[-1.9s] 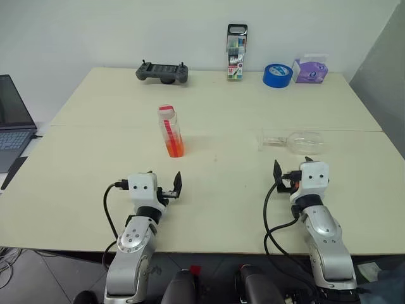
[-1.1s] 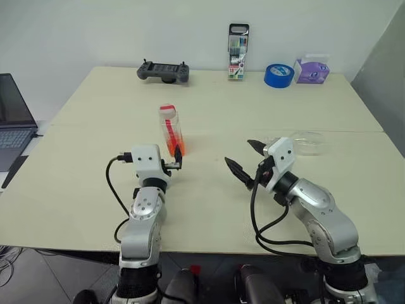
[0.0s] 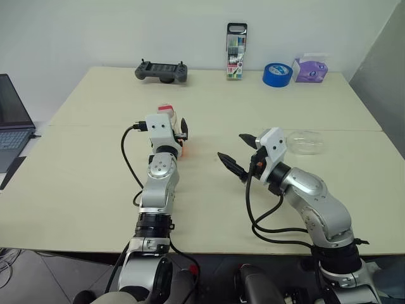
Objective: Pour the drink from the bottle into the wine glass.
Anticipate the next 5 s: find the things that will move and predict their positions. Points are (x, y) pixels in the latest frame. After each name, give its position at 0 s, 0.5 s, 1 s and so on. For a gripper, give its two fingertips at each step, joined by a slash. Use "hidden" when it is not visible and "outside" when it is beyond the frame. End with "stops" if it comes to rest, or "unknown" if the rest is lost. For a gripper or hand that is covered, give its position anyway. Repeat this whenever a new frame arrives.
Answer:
clear bottle with red stripe: (171, 133) (177, 133) (210, 165) (213, 162) (214, 163) (213, 164) (213, 164) (222, 166) (221, 161) (217, 158) (220, 160)
bottle cap with red stripe: (166, 110) (170, 109) (211, 139) (215, 137) (215, 137) (213, 139) (214, 139) (224, 141) (222, 137) (216, 134) (220, 135)
left gripper: (156, 118)/(183, 118) (163, 117)/(184, 118) (202, 147)/(221, 158) (204, 146)/(223, 157) (204, 147)/(223, 158) (204, 148)/(222, 159) (205, 148)/(223, 159) (214, 148)/(234, 159) (212, 145)/(233, 156) (206, 144)/(226, 154) (210, 144)/(229, 155)
right gripper: (217, 152)/(239, 134) (215, 148)/(237, 129) (203, 137)/(228, 120) (202, 140)/(223, 127) (200, 137)/(222, 125) (197, 139)/(222, 123) (200, 140)/(218, 129) (212, 145)/(222, 132) (207, 148)/(217, 125) (197, 141)/(217, 119) (201, 139)/(224, 122)

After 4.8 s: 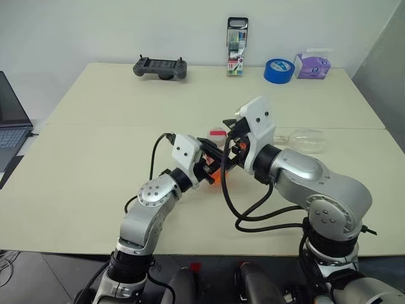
clear bottle with red stripe: (217, 160) (223, 160) (230, 161) (231, 158) (230, 159) (227, 154) (229, 154) (232, 159) (236, 163) (240, 163) (237, 162)
bottle cap with red stripe: (217, 135) (225, 135) (232, 135) (233, 134) (231, 135) (229, 130) (230, 129) (234, 133) (239, 137) stops
left gripper: (206, 144)/(226, 155) (214, 144)/(235, 154) (223, 143)/(243, 153) (225, 141)/(245, 152) (224, 141)/(243, 151) (221, 135)/(239, 146) (226, 136)/(242, 149) (231, 140)/(247, 154) (235, 142)/(252, 156) (238, 142)/(256, 156) (235, 142)/(252, 155)
right gripper: (197, 138)/(223, 121) (208, 140)/(226, 124) (219, 142)/(229, 127) (223, 144)/(227, 126) (217, 137)/(227, 113) (216, 123)/(242, 103) (217, 128)/(248, 114) (218, 133)/(242, 123) (227, 137)/(238, 127) (232, 140)/(235, 124) (228, 127)/(235, 104)

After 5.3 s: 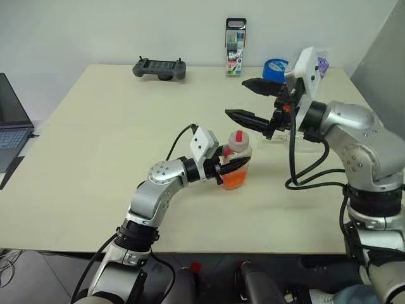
clear bottle with red stripe: (236, 163) (233, 160) (232, 159) (231, 158) (234, 158) (234, 158) (229, 156) (227, 156) (226, 156) (225, 155) (223, 153)
bottle cap with red stripe: (239, 139) (236, 134) (236, 133) (234, 132) (237, 132) (236, 133) (232, 134) (231, 135) (230, 134) (235, 117) (325, 177)
left gripper: (234, 144)/(251, 157) (230, 141)/(247, 154) (230, 140)/(247, 153) (228, 139)/(245, 152) (231, 138)/(248, 152) (232, 139)/(249, 154) (228, 140)/(244, 154) (225, 140)/(242, 153) (223, 139)/(240, 152) (222, 139)/(239, 151) (218, 136)/(237, 146)
right gripper: (225, 111)/(242, 82) (213, 130)/(239, 112) (216, 126)/(244, 115) (215, 123)/(243, 116) (218, 122)/(246, 118) (221, 130)/(244, 123) (221, 137)/(248, 127) (213, 141)/(241, 126) (214, 134)/(235, 124) (220, 115)/(237, 106) (315, 170)/(332, 167)

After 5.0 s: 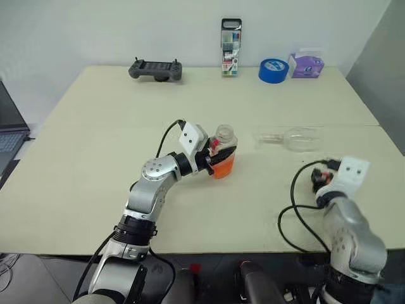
clear bottle with red stripe: (223, 153) (208, 142) (173, 129) (153, 127) (153, 127) (153, 127) (154, 127) (156, 127) (153, 128) stops
bottle cap with red stripe: (325, 177) (308, 182) hidden hidden hidden hidden hidden hidden hidden hidden hidden
left gripper: (218, 136)/(237, 146) (201, 125)/(220, 134) (162, 112)/(182, 116) (139, 113)/(161, 115) (139, 119)/(162, 122) (138, 125)/(164, 128) (165, 147)/(189, 156) (208, 170)/(229, 187) (222, 159)/(243, 178) (214, 153)/(235, 170) (206, 149)/(228, 164)
right gripper: (315, 170)/(332, 167) (281, 158)/(307, 154) (229, 143)/(254, 131) (191, 152)/(210, 134) (198, 150)/(217, 133) (205, 149)/(224, 133) (234, 140)/(248, 137) (269, 131)/(275, 146) (277, 121)/(280, 143) (277, 126)/(279, 140) (273, 128)/(276, 135)

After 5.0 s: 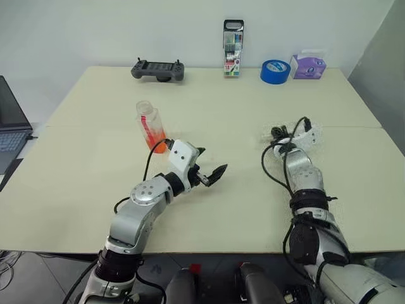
clear bottle with red stripe: (153, 128) (153, 128) (153, 128) (153, 128) (154, 128) (154, 128) (154, 128) (154, 128) (154, 128) (154, 128) (151, 113)
clear wine glass: (292, 136) (218, 105) (213, 127) (215, 133) (216, 134) (216, 134) (216, 134) (218, 134) stops
left gripper: (206, 149)/(228, 164) (173, 155)/(195, 168) (168, 158)/(192, 170) (169, 155)/(193, 168) (170, 153)/(193, 166) (160, 150)/(184, 161) (131, 148)/(158, 153) (139, 128)/(165, 134) (142, 113)/(168, 118) (145, 112)/(173, 117) (141, 97)/(163, 99)
right gripper: (273, 128)/(276, 135) (202, 117)/(212, 119) (208, 140)/(216, 138) (208, 146)/(217, 143) (208, 150)/(221, 145) (213, 158)/(234, 143) (252, 158)/(267, 130) (244, 133)/(256, 101) (240, 137)/(253, 106) (241, 139)/(254, 109) (245, 142)/(261, 114)

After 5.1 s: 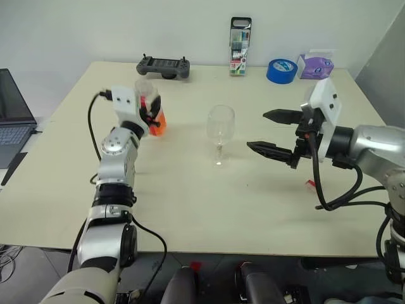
clear bottle with red stripe: (151, 109) (165, 85) (180, 74) (184, 78) (186, 77) (189, 79) (186, 77) (185, 76) (185, 76) (181, 72) (164, 64)
left gripper: (139, 93)/(160, 95) (166, 78)/(179, 71) (191, 77)/(197, 61) (197, 86)/(203, 70) (199, 86)/(206, 71) (201, 87)/(209, 72) (199, 85)/(206, 70) (199, 84)/(206, 69) (199, 84)/(206, 69) (195, 79)/(199, 63) (182, 64)/(173, 45)
right gripper: (246, 143)/(263, 115) (246, 142)/(269, 118) (240, 139)/(267, 119) (241, 135)/(267, 115) (235, 142)/(260, 120) (230, 146)/(254, 123) (228, 149)/(252, 127) (230, 151)/(253, 130) (231, 151)/(253, 130) (231, 149)/(253, 128) (230, 143)/(252, 121)

